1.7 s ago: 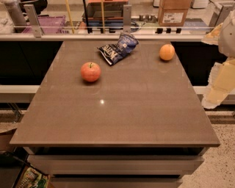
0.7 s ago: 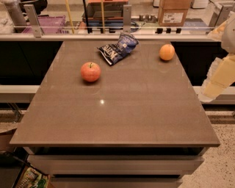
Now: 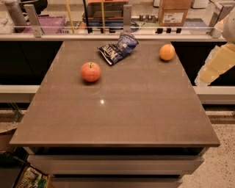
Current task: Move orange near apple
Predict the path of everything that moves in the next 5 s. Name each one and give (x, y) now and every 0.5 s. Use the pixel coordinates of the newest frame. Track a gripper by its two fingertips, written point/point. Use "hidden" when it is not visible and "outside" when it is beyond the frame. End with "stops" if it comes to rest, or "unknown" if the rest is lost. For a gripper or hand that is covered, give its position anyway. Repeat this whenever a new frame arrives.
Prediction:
robot gripper: (199, 84)/(215, 27) (196, 80)/(218, 29) (193, 76)/(220, 31) (190, 73)/(221, 32) (188, 70)/(220, 32) (186, 68)/(219, 33) (183, 64)/(217, 33) (179, 60)/(212, 34) (176, 58)/(207, 35) (174, 57)/(202, 36) (170, 57)/(197, 37)

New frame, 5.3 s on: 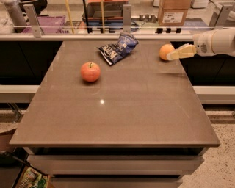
robot gripper: (168, 57)/(193, 37) (165, 59)/(189, 38) (162, 60)/(185, 40) (160, 61)/(181, 41) (158, 61)/(177, 42) (156, 60)/(173, 43) (156, 57)/(163, 48) stops

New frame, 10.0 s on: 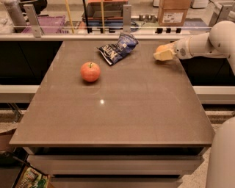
orange: (163, 53) (163, 53) (163, 53) (165, 52) (170, 48) (172, 45) (169, 43) (163, 44) (155, 48) (145, 52) (136, 55)
robot gripper: (155, 56)/(161, 48) (155, 56)/(161, 48) (155, 56)/(161, 48) (156, 55)/(162, 47) (161, 51)/(168, 43) (163, 48)/(170, 39) (159, 47)/(167, 37) (154, 49)/(161, 37) (145, 52)/(153, 40) (135, 56)/(143, 44) (127, 60)/(134, 47)

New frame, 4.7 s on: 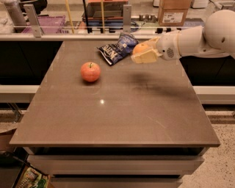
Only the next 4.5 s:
orange: (142, 53) (134, 56) (126, 58) (120, 60) (116, 62) (114, 65) (115, 69) (116, 71) (115, 71) (114, 71)
robot gripper: (132, 58)/(140, 46) (124, 61)/(132, 48) (117, 63)/(124, 50) (111, 66)/(119, 53) (106, 67)/(114, 55) (105, 70)/(113, 58) (106, 73)/(113, 61) (106, 75)/(114, 64) (105, 75)/(113, 64) (104, 76)/(113, 62)

